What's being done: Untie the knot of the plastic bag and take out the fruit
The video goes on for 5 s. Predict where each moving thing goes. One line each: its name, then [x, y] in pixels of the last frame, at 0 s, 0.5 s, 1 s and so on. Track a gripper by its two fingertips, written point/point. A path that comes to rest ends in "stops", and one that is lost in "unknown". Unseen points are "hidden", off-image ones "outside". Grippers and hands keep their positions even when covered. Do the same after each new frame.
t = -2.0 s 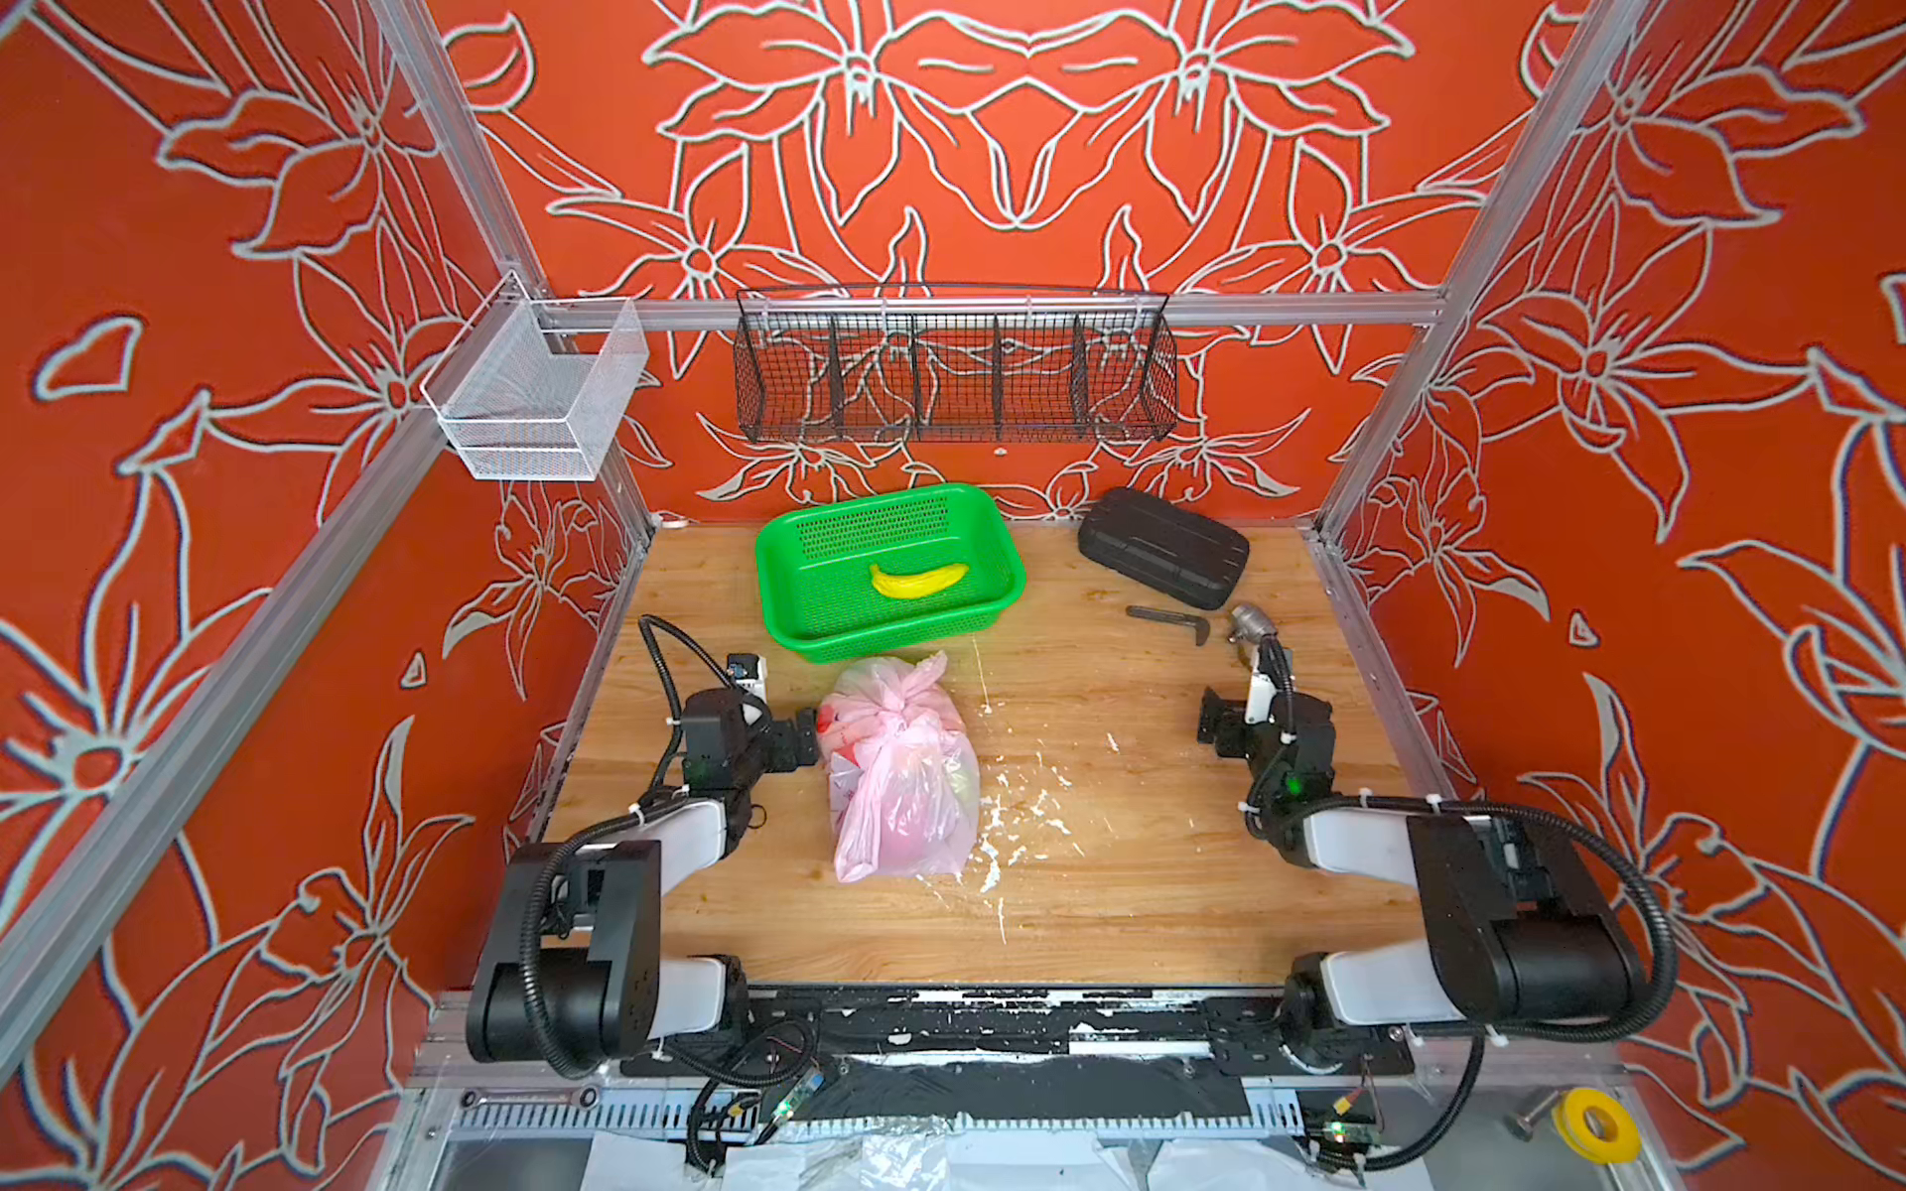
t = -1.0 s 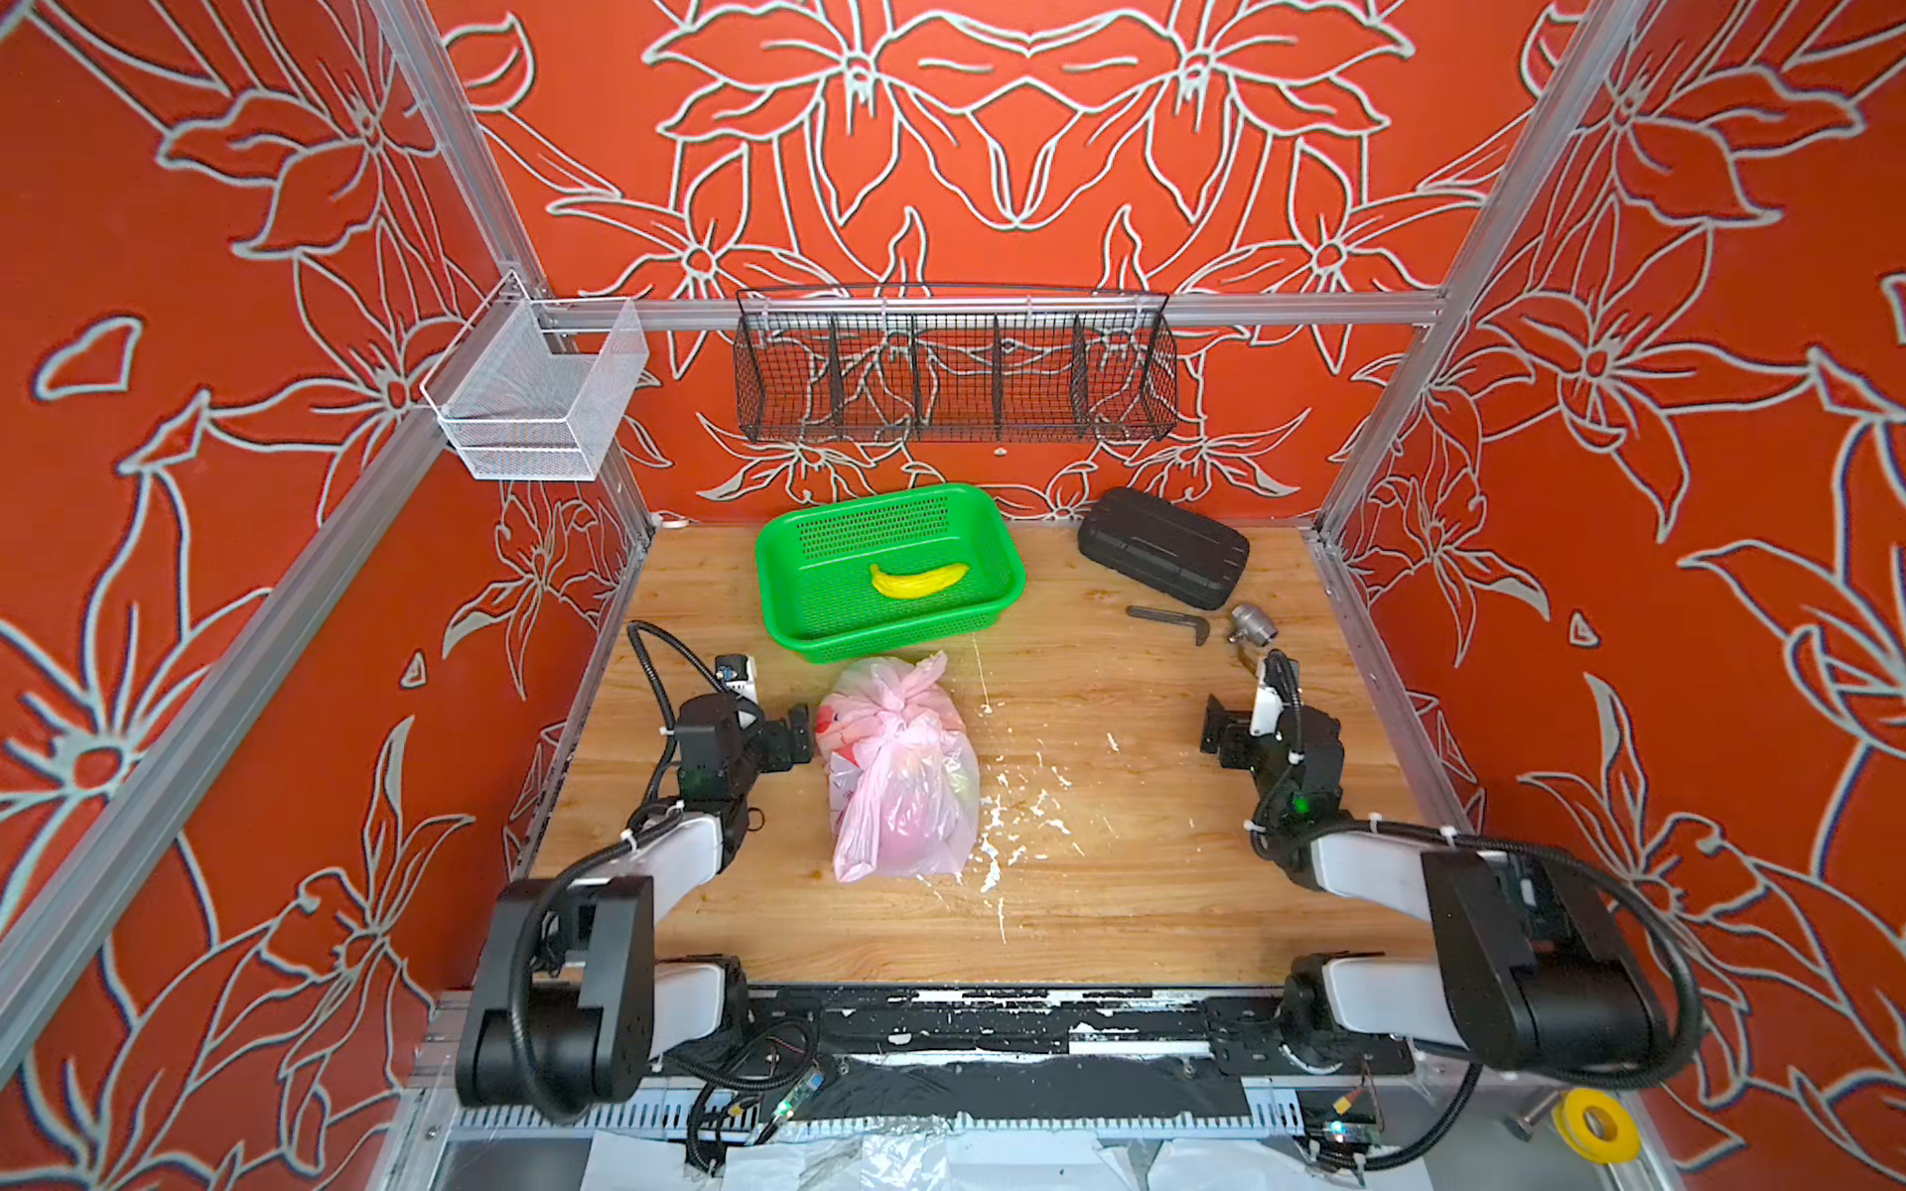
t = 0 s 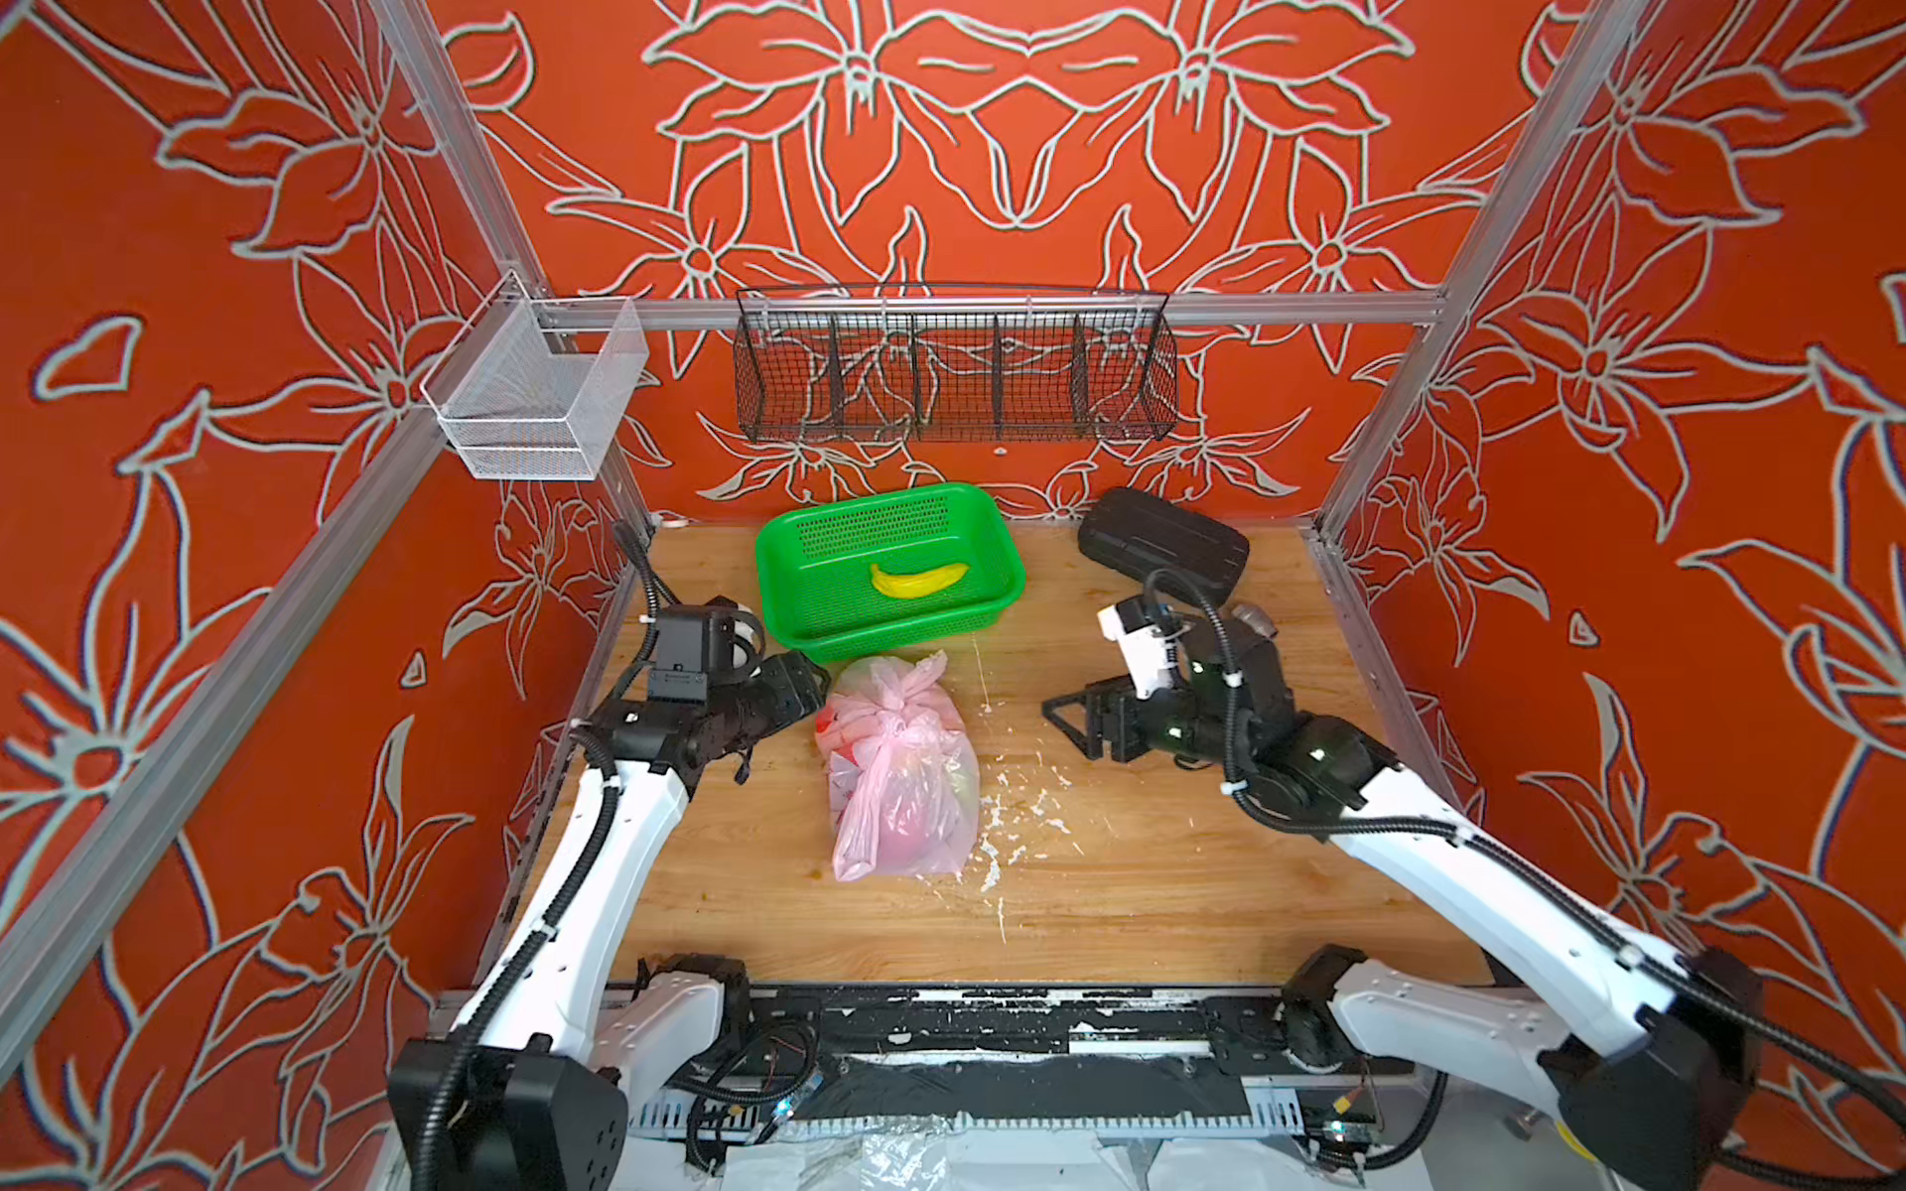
pink plastic bag: [899, 771] [899, 771] [901, 771] [911, 768] [947, 759] [962, 762] stops
left gripper: [819, 661]/[828, 694] [873, 692]/[875, 717] [889, 707]/[889, 727] [885, 715]/[885, 727] [882, 712]/[882, 724] [899, 703]/[896, 718] [932, 697]/[920, 732] [941, 718]/[929, 744] [917, 727]/[911, 741] [899, 721]/[896, 735] [929, 713]/[917, 738]
right gripper: [1081, 750]/[1045, 706] [971, 793]/[937, 758] [931, 780]/[910, 749] [941, 762]/[932, 744] [1019, 753]/[1010, 735] [1048, 753]/[1039, 735] [998, 780]/[968, 753] [992, 783]/[965, 756] [995, 762]/[983, 747] [1042, 747]/[1030, 732] [1036, 759]/[1011, 734]

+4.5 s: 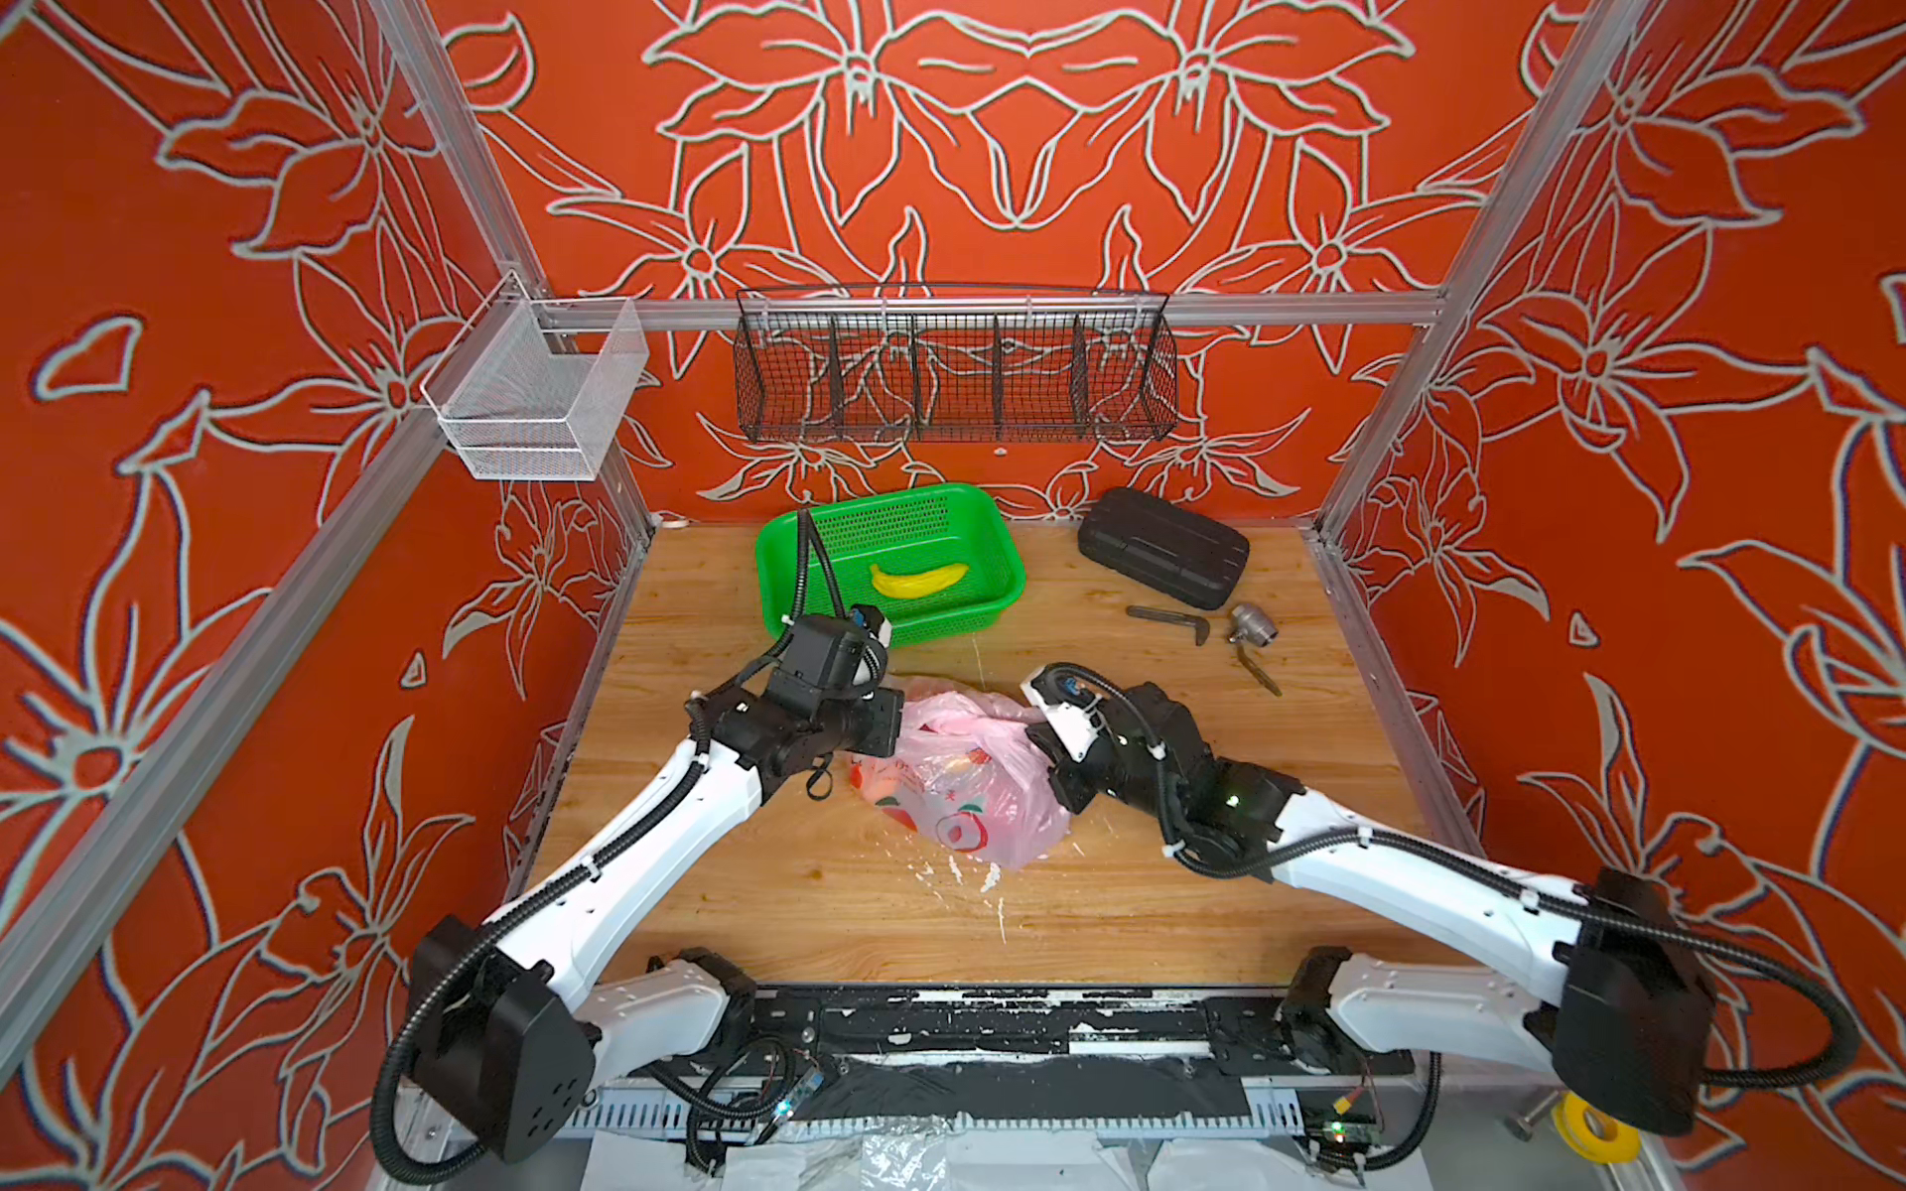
pink plastic bag: [962, 771] [962, 773] [962, 774] [964, 774] [970, 772] [987, 757] [992, 762] [995, 762] [998, 756] [963, 722] [972, 730]
left gripper: [899, 721]/[896, 735] [929, 713]/[917, 738] [959, 706]/[938, 741] [953, 716]/[935, 744] [917, 718]/[911, 733] [908, 706]/[900, 728] [965, 706]/[932, 765] [1001, 744]/[962, 792] [974, 703]/[965, 721] [937, 598]/[933, 616] [914, 602]/[911, 640]
right gripper: [1042, 747]/[1030, 732] [1036, 759]/[1011, 734] [1030, 771]/[992, 735] [1027, 759]/[1001, 737] [1047, 730]/[1036, 718] [1088, 710]/[1076, 690] [1063, 688]/[1036, 640] [1048, 679]/[1021, 640] [1054, 664]/[1042, 649] [1046, 822]/[1037, 809] [1071, 830]/[1034, 789]

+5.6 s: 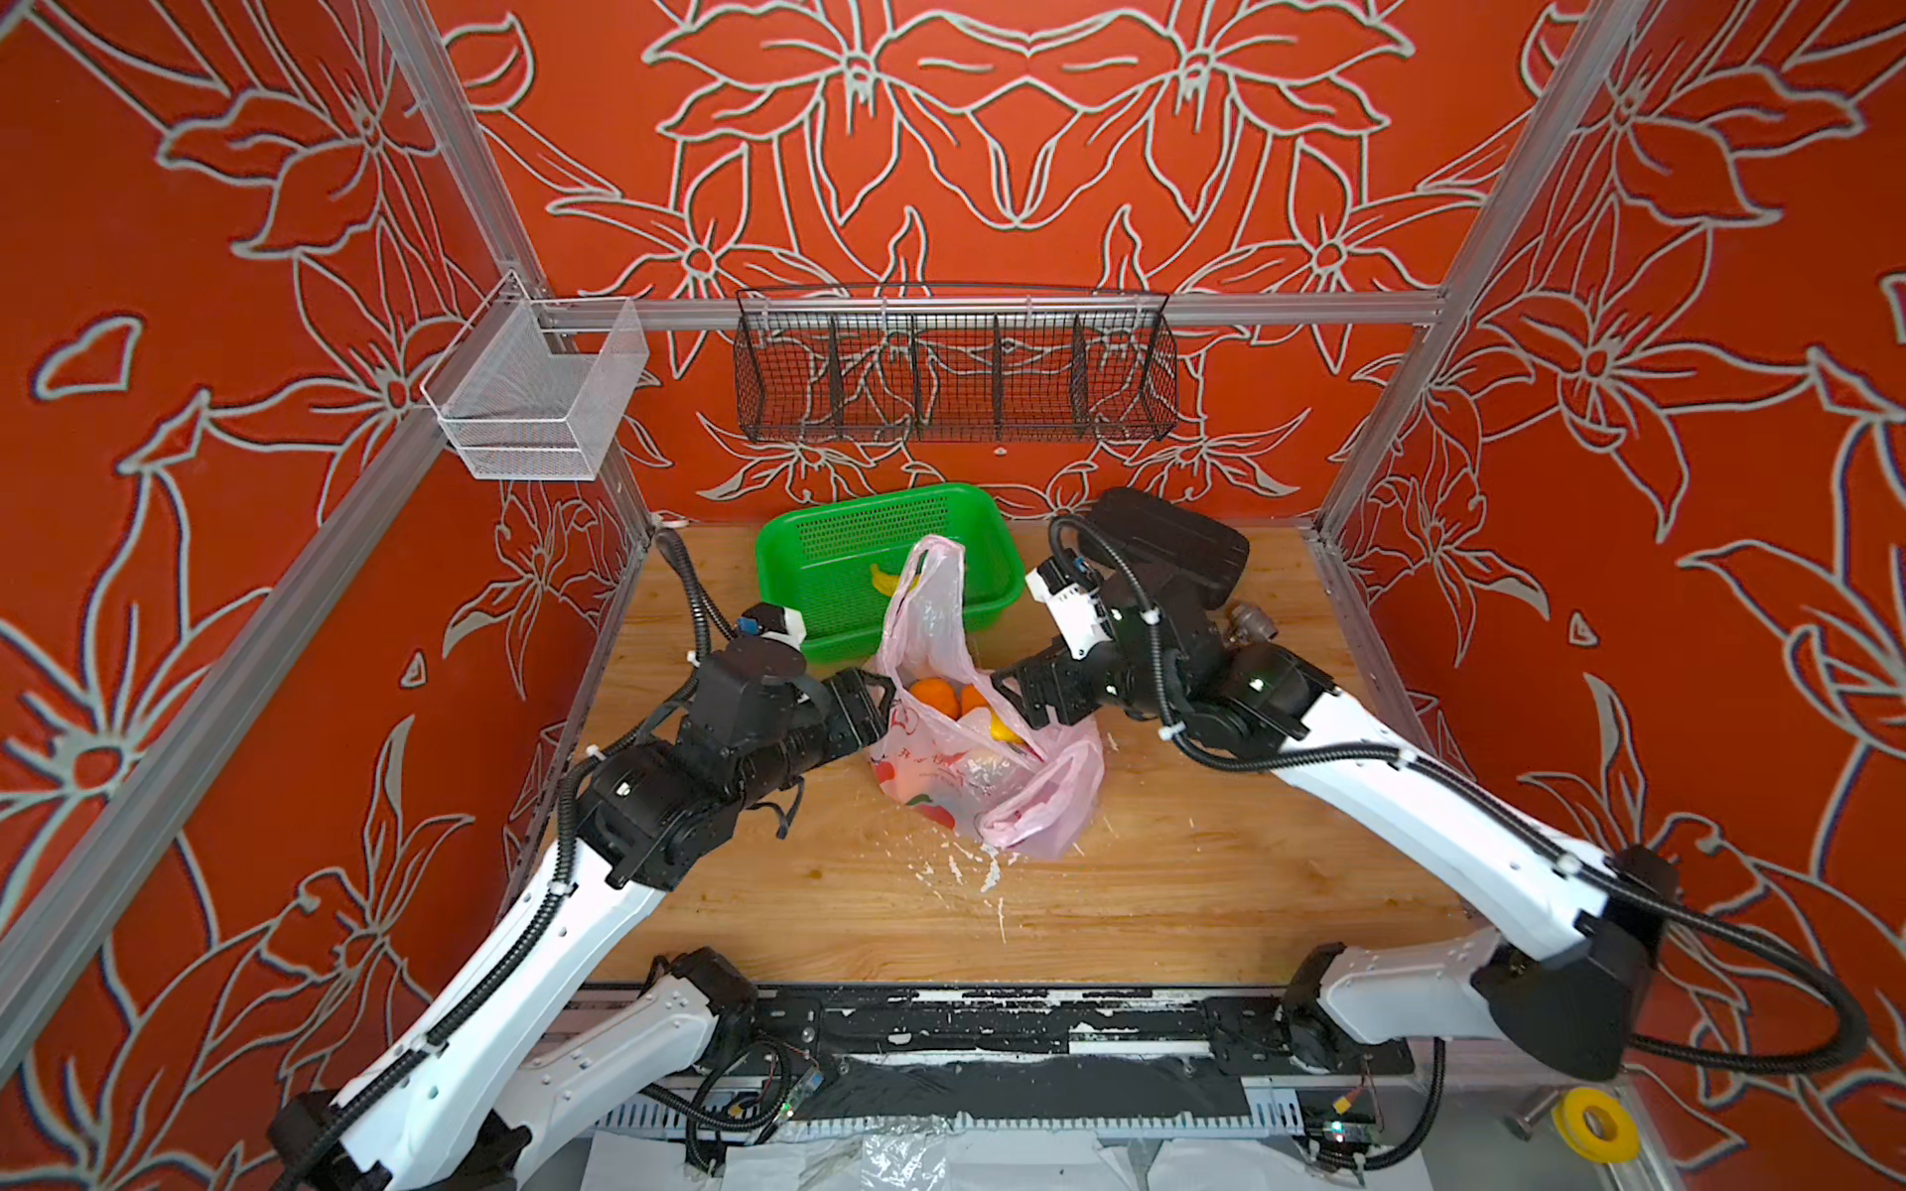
left gripper: [896, 682]/[885, 724] [962, 714]/[953, 748] [961, 735]/[952, 753] [951, 754]/[945, 769] [938, 761]/[933, 775] [909, 821]/[903, 836] [893, 800]/[887, 823] [885, 741]/[878, 777] [922, 729]/[913, 767] [959, 717]/[949, 758] [978, 712]/[964, 760]
right gripper: [1028, 721]/[995, 679] [1003, 722]/[977, 690] [997, 708]/[979, 688] [993, 705]/[979, 687] [1001, 701]/[991, 683] [1019, 625]/[1012, 612] [1008, 627]/[988, 605] [986, 667]/[947, 631] [1032, 715]/[1006, 678] [1078, 764]/[1065, 725] [1108, 816]/[1100, 771]

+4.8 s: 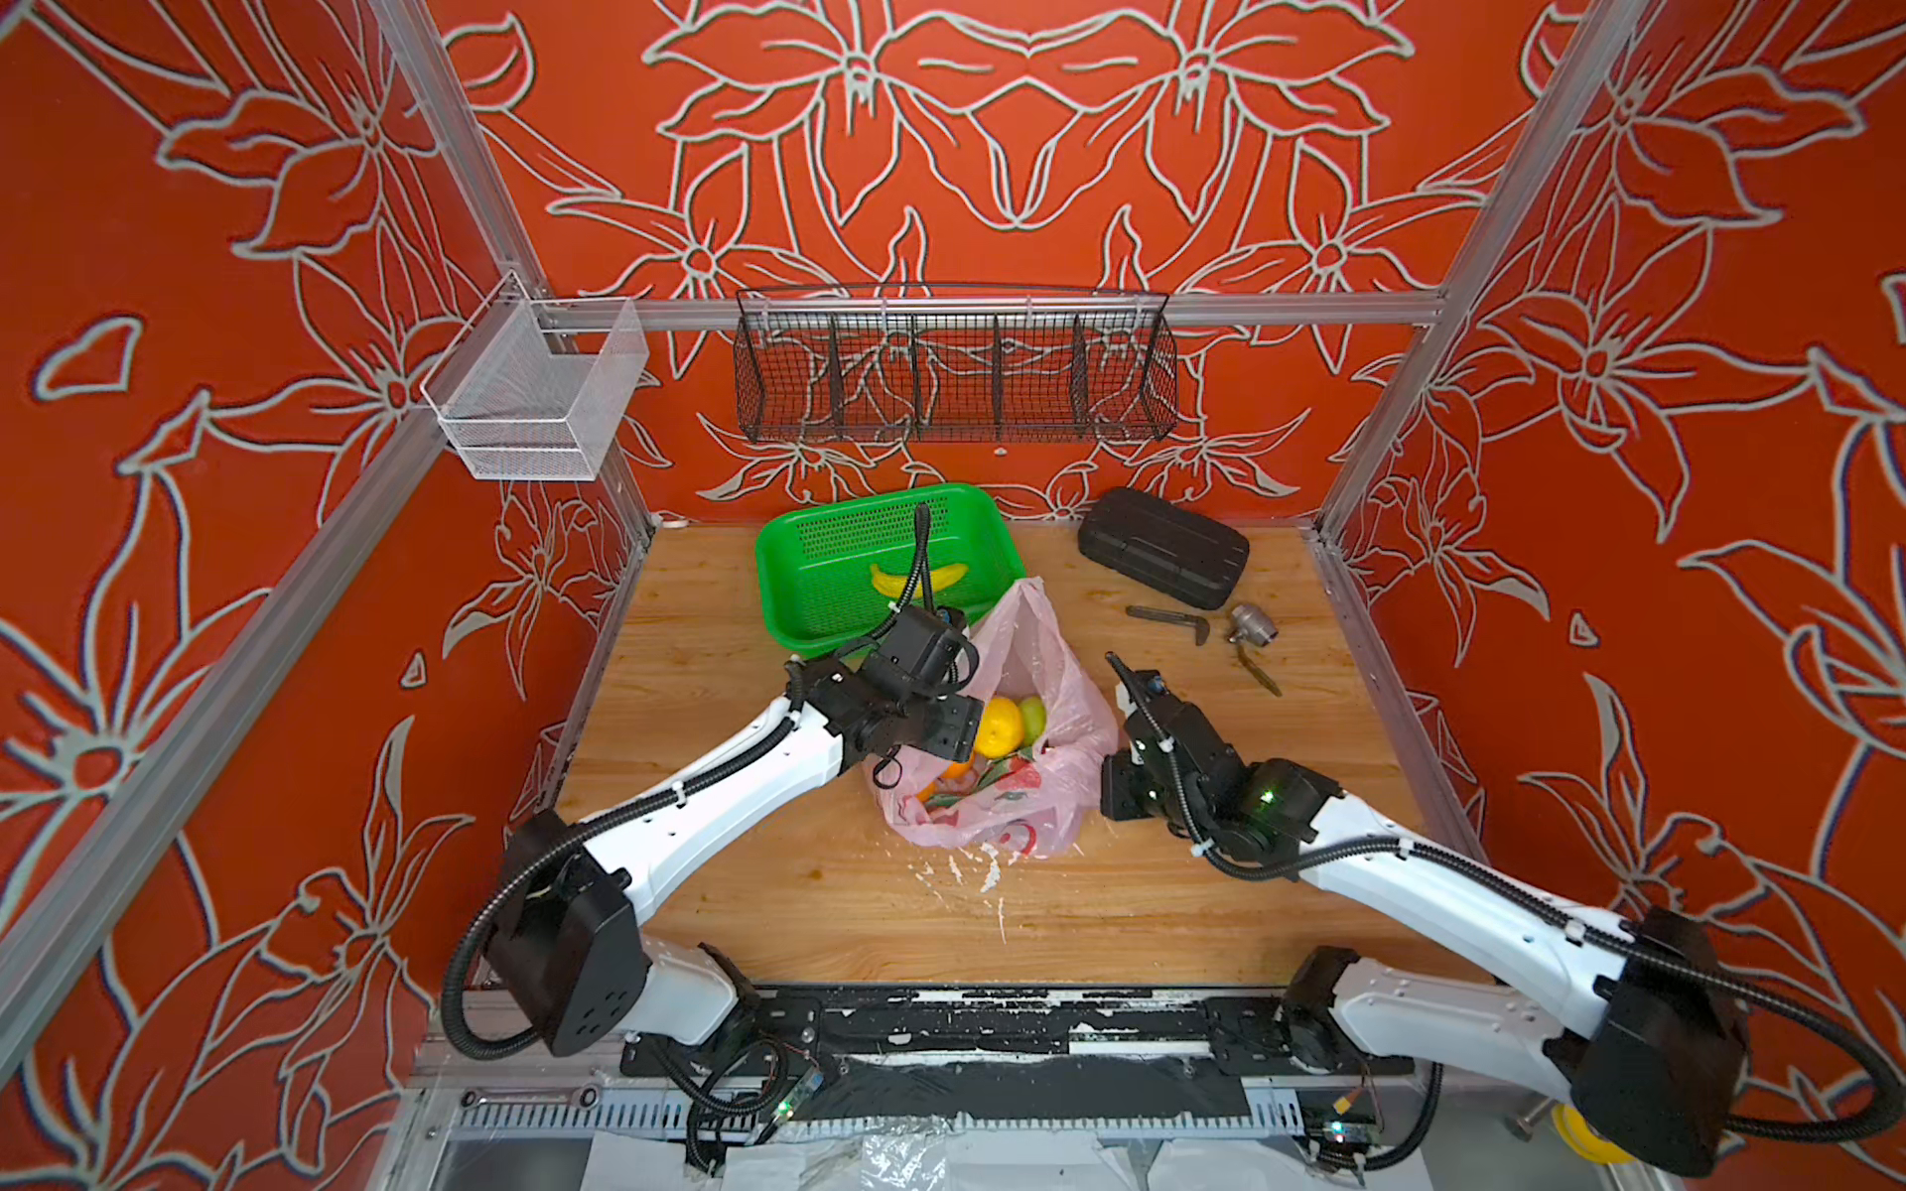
left gripper: [980, 712]/[965, 759] [976, 714]/[963, 761] [972, 721]/[960, 768] [969, 730]/[957, 778] [967, 735]/[952, 785] stops
right gripper: [1108, 810]/[1105, 765] [1108, 827]/[1090, 782] [1076, 790]/[1053, 747] [1023, 717]/[1002, 678] [1012, 723]/[991, 687] [1012, 748]/[989, 715] [1006, 761]/[982, 729] [998, 771]/[973, 740] [990, 781]/[964, 751] [989, 773]/[962, 745] [998, 753]/[971, 721]

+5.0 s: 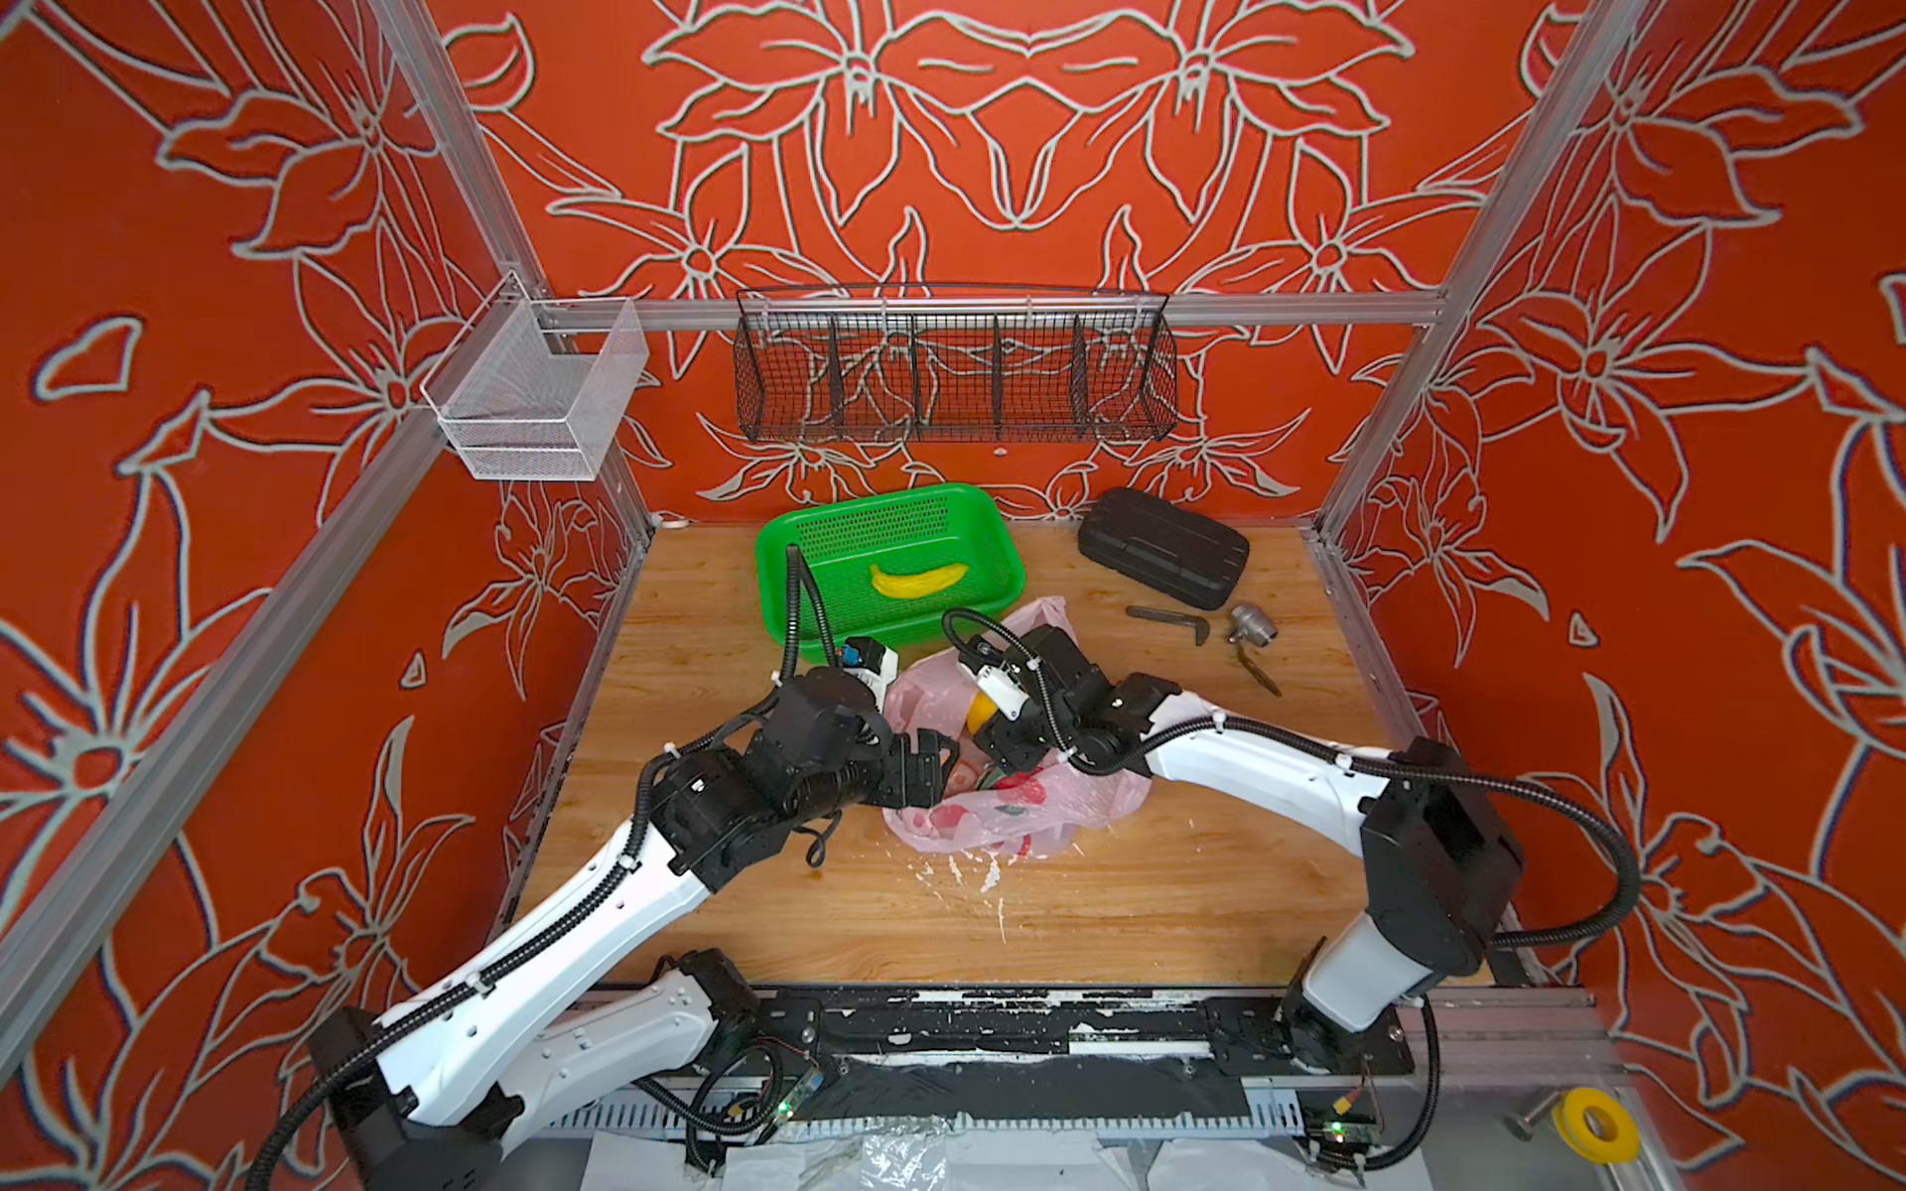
yellow lemon: [992, 715] [1012, 681] [1023, 661] [1016, 661] [968, 608] hidden [840, 622] [840, 628] [840, 634] hidden hidden
left gripper: [959, 744]/[944, 795] [996, 681]/[979, 730] [1027, 644]/[1015, 687] [1036, 646]/[1030, 682] [992, 588]/[983, 624] [913, 555]/[905, 583] [871, 602]/[834, 624] [871, 615]/[818, 638] [876, 619]/[810, 646] [911, 651]/[869, 686] [947, 682]/[929, 726]
right gripper: [998, 753]/[971, 721] [1018, 733]/[991, 696] [1030, 722]/[1004, 682] [1030, 724]/[1001, 682] [1062, 731]/[1011, 674] [1092, 748]/[1036, 688] [1119, 776]/[1060, 711] [1123, 780]/[1063, 713] [1123, 780]/[1063, 712] [1071, 765]/[1030, 710] [1019, 750]/[998, 709]

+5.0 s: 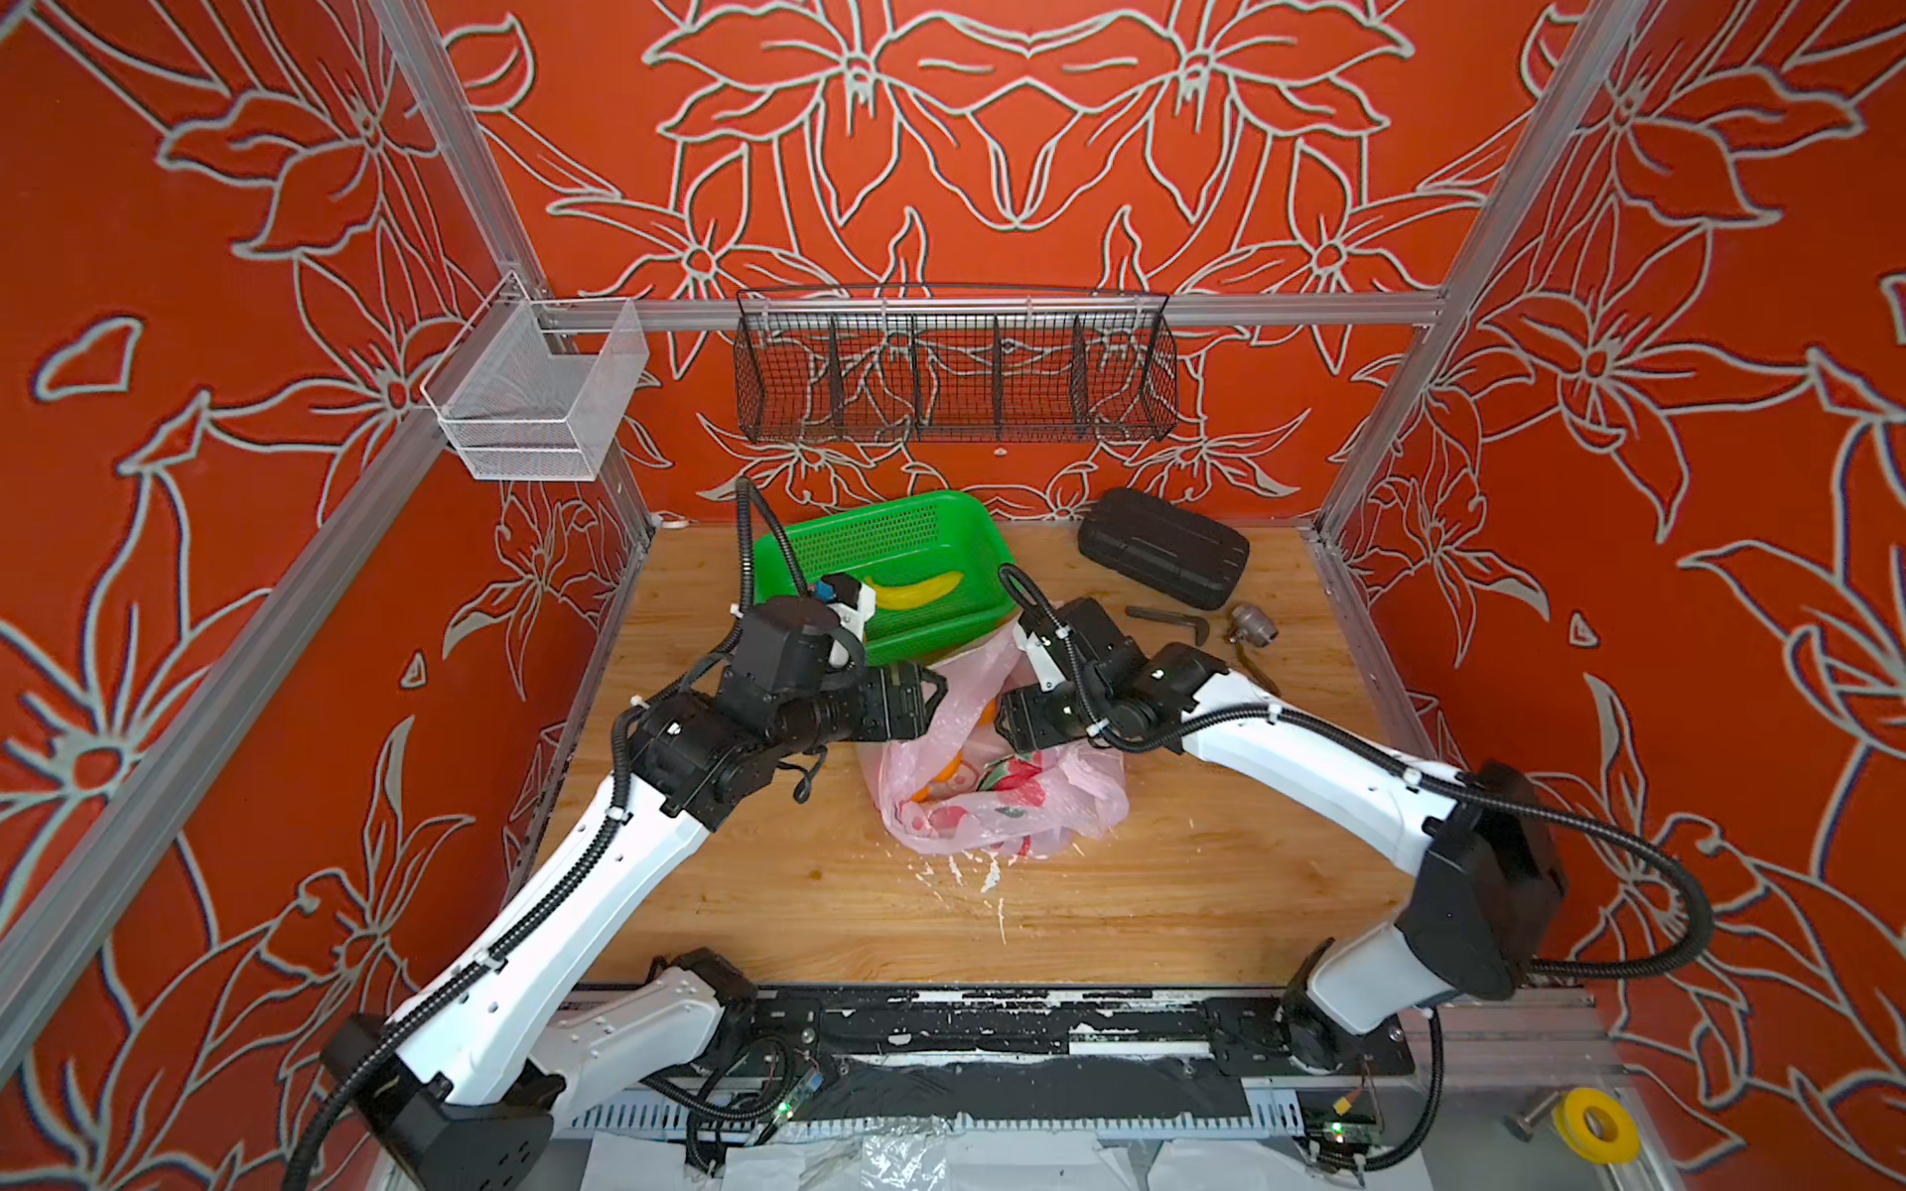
green pear: hidden hidden hidden hidden hidden [984, 658] [1000, 619] stops
left gripper: [947, 682]/[929, 727] [960, 740]/[948, 782] [962, 747]/[950, 789] [962, 747]/[950, 789] [962, 745]/[950, 789] [967, 734]/[952, 779] [964, 671]/[936, 717] [988, 607]/[955, 658] [1013, 590]/[983, 639] [1024, 602]/[1004, 642] [991, 590]/[979, 623]
right gripper: [1019, 750]/[998, 709] [1008, 753]/[990, 714] [1002, 753]/[984, 717] [1006, 748]/[990, 718] [1001, 724]/[984, 689] [997, 697]/[969, 664] [1024, 667]/[985, 628] [1022, 671]/[977, 630] [1026, 683]/[971, 639] [1030, 696]/[967, 647] [1048, 708]/[984, 651]

